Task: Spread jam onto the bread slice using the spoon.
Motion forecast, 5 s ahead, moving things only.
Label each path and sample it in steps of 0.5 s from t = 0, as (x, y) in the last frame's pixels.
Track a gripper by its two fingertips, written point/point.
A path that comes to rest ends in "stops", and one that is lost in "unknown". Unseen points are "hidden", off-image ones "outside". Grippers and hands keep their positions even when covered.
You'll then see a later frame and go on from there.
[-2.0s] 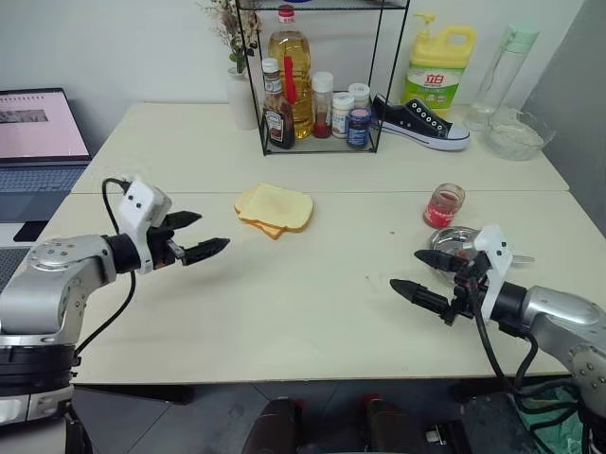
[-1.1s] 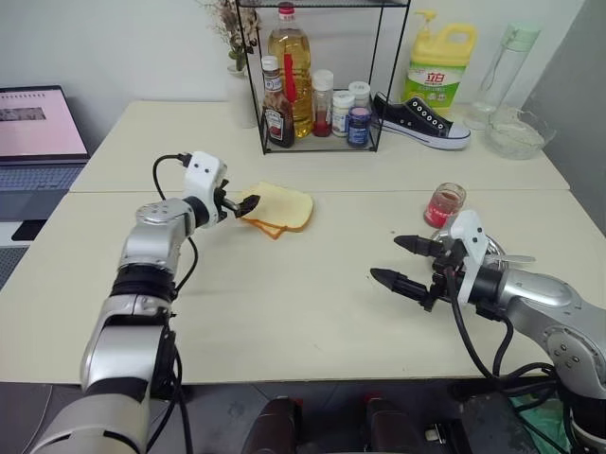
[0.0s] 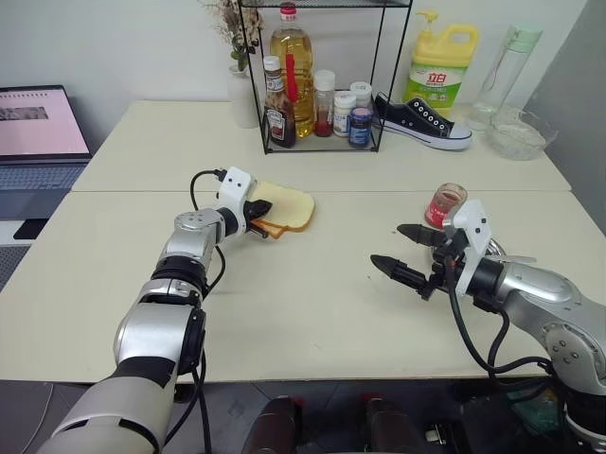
white bread slice: (277, 206) (277, 206) (277, 206) (278, 206) (278, 206) (320, 253) (347, 288) (346, 273) stops
left gripper: (273, 204)/(259, 202) (271, 180)/(256, 173) (278, 201)/(250, 193) (278, 204)/(260, 201) (275, 203)/(268, 204) (315, 245)/(305, 237) (342, 273)/(332, 258) (343, 265)/(336, 243) (324, 256)/(320, 233) (349, 263)/(341, 240) (335, 264)/(329, 239)
right gripper: (370, 256)/(397, 227) (371, 256)/(399, 228) (372, 256)/(400, 229) (375, 255)/(403, 228) (376, 253)/(404, 227) (392, 269)/(419, 240) (400, 280)/(426, 250) (397, 281)/(423, 251) (400, 283)/(426, 254) (410, 275)/(438, 250) (454, 260)/(482, 242)

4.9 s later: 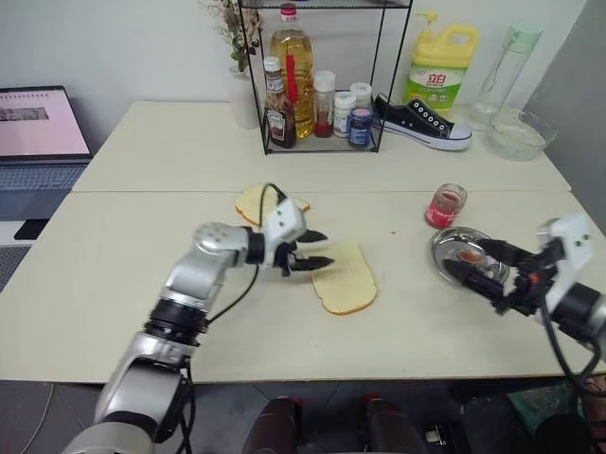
metal spoon: (492, 258) (492, 258) (490, 258) (488, 258) (485, 258) (485, 257) (483, 200) (475, 182) (465, 178) (455, 174) (455, 177)
left gripper: (335, 261)/(329, 237) (333, 274)/(329, 244) (336, 271)/(332, 240) (340, 264)/(334, 234) (344, 257)/(337, 228) (342, 257)/(336, 227) (348, 235)/(341, 207) (350, 228)/(342, 200) stops
right gripper: (442, 262)/(476, 242) (501, 253)/(505, 244) (510, 250)/(508, 240) (507, 249)/(503, 236) (504, 248)/(499, 231) (507, 247)/(505, 239) (505, 180)/(504, 174) (491, 163)/(491, 156) (475, 161)/(474, 155) (458, 160)/(457, 154) (460, 163)/(459, 156)

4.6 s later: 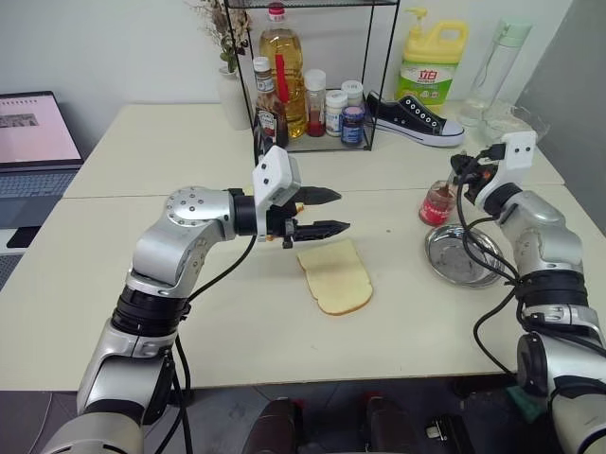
metal spoon: (450, 179) (456, 177) (463, 174) (468, 179) (473, 177) (479, 167) (458, 159) (365, 215) (332, 257) (351, 240) (363, 234)
left gripper: (351, 224)/(343, 196) (350, 225)/(342, 196) (350, 225)/(341, 197) (349, 227)/(342, 198) (349, 228)/(342, 199) (344, 230)/(337, 201) (320, 245)/(312, 218) (285, 290)/(272, 265) (282, 300)/(266, 276) (291, 288)/(276, 264) (297, 287)/(284, 261)
right gripper: (453, 164)/(452, 157) (462, 163)/(461, 156) (471, 163)/(471, 155) (477, 167)/(477, 160) (488, 165)/(488, 158) (503, 153)/(503, 145) (484, 138)/(485, 130) (371, 189)/(371, 184) (330, 233)/(330, 228) (348, 219)/(349, 215) (363, 210)/(364, 205)

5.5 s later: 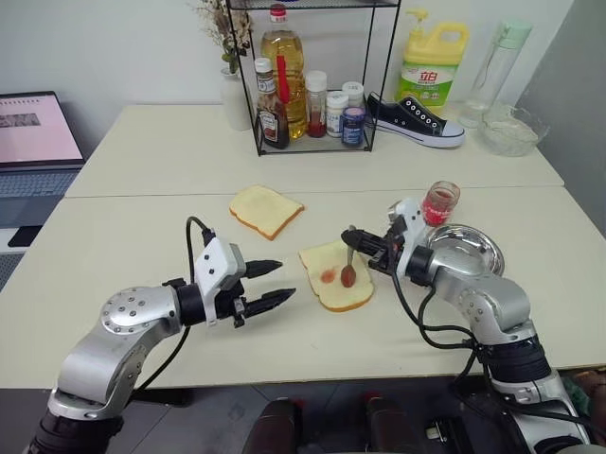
metal spoon: (349, 259) (352, 237) (350, 246) (356, 225) (347, 229) (345, 246) (344, 257) (342, 260) (339, 263) (345, 263) (367, 255)
right gripper: (341, 236)/(342, 231) (343, 217)/(344, 212) (340, 227)/(342, 222) (348, 202)/(349, 198) (348, 203)/(349, 200) (348, 221)/(349, 217) (348, 233)/(349, 228) (345, 236)/(346, 231) (342, 239)/(343, 234) (347, 239)/(348, 236) (370, 231)/(371, 228)

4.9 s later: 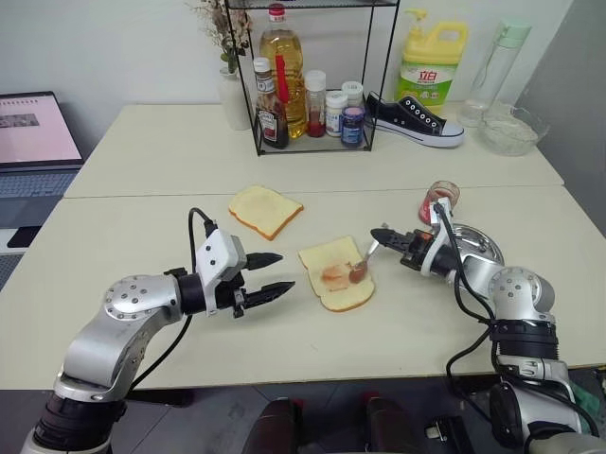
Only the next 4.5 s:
metal spoon: (367, 256) (363, 248) (361, 249) (347, 251) (348, 260) (364, 257) (423, 235) (475, 235) (484, 251) (490, 260)
left gripper: (295, 282)/(283, 257) (296, 282)/(284, 257) (297, 282)/(285, 257) (297, 284)/(285, 259) (297, 285)/(285, 260) (301, 283)/(290, 258) (328, 266)/(320, 238) (366, 260)/(361, 231) (383, 263)/(379, 235) (389, 260)/(385, 233)
right gripper: (370, 233)/(371, 229) (369, 226)/(369, 222) (369, 231)/(369, 227) (356, 235)/(357, 231) (357, 244)/(358, 241) (375, 242)/(376, 238) (440, 224)/(440, 219) (498, 228)/(497, 220) (516, 248)/(509, 232) (546, 265)/(532, 237)

